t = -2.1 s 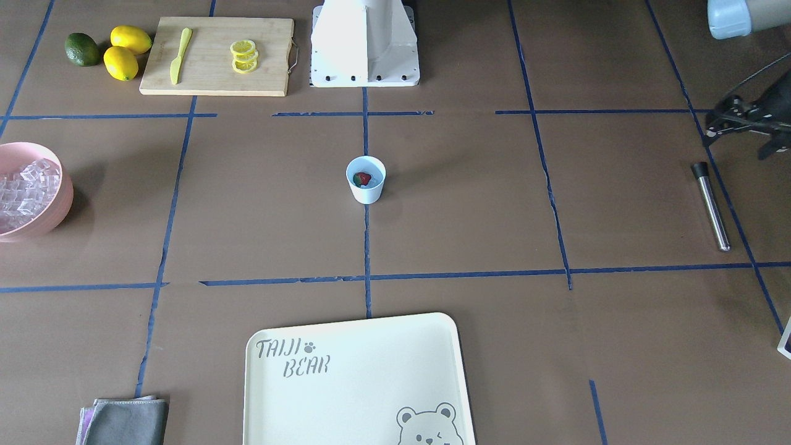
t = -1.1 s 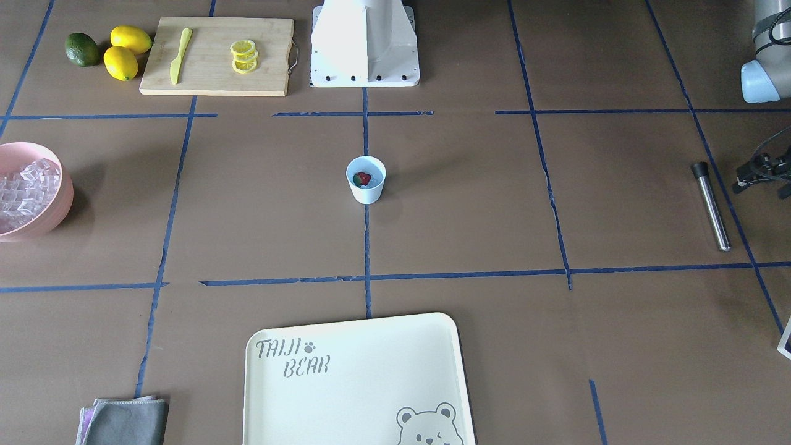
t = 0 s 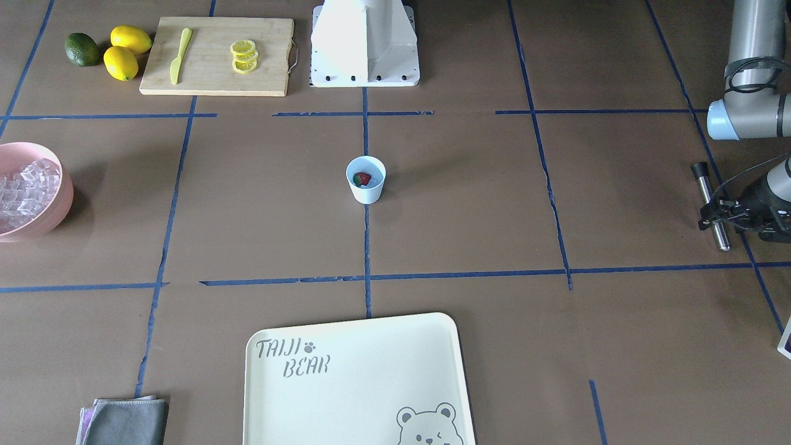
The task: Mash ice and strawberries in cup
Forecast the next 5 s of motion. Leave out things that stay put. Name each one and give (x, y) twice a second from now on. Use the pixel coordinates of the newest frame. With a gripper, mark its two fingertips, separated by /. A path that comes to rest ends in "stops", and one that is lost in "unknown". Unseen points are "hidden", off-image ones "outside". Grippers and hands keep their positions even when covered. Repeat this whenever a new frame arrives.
steel muddler with black tip: (711, 205) (712, 206) (678, 205) (639, 204) (538, 170) (432, 133) (358, 105) (333, 92) (341, 112) (350, 132) (357, 147)
robot's left gripper: (734, 231)/(697, 227) (717, 231)/(704, 230) (701, 238)/(688, 234) (644, 232)/(630, 223) (496, 182)/(486, 167) (389, 135)/(382, 118) (327, 95)/(322, 78) (314, 85)/(310, 70) (319, 102)/(315, 89) (339, 133)/(336, 120) (346, 138)/(342, 126)

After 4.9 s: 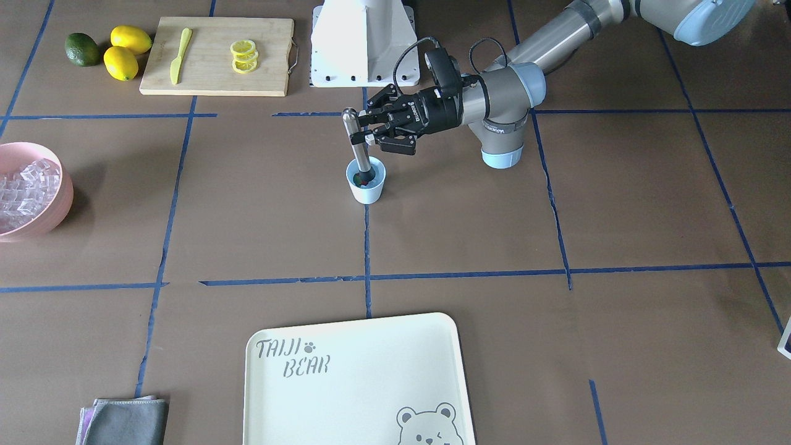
steel muddler with black tip: (357, 147) (357, 146) (354, 144) (355, 130) (385, 127) (463, 149) (549, 164) (639, 175) (689, 183) (693, 185) (697, 187)
robot's left gripper: (346, 138)/(342, 126) (345, 138)/(341, 125) (343, 138)/(338, 125) (322, 121)/(314, 106) (358, 140)/(348, 129) (448, 175)/(435, 166) (555, 187)/(539, 182) (661, 204)/(645, 205) (709, 217)/(695, 220) (711, 222)/(697, 224) (708, 214)/(695, 215)

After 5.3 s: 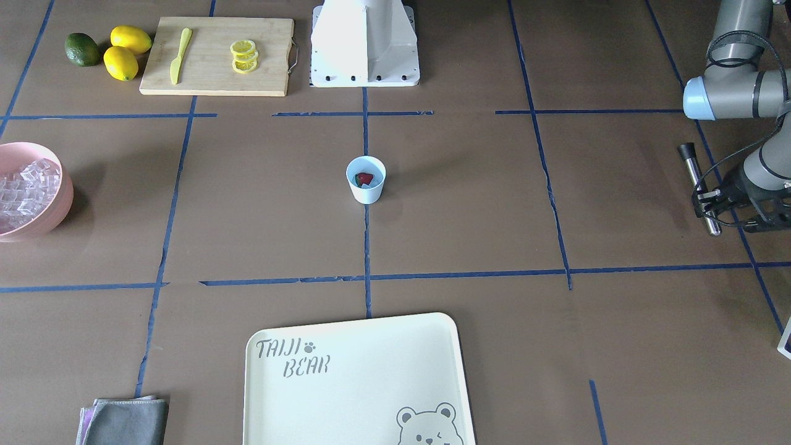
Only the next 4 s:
robot's left gripper: (708, 214)/(695, 215) (706, 218)/(694, 218) (712, 218)/(685, 219) (721, 216)/(679, 218) (761, 210)/(715, 209) outside outside stops

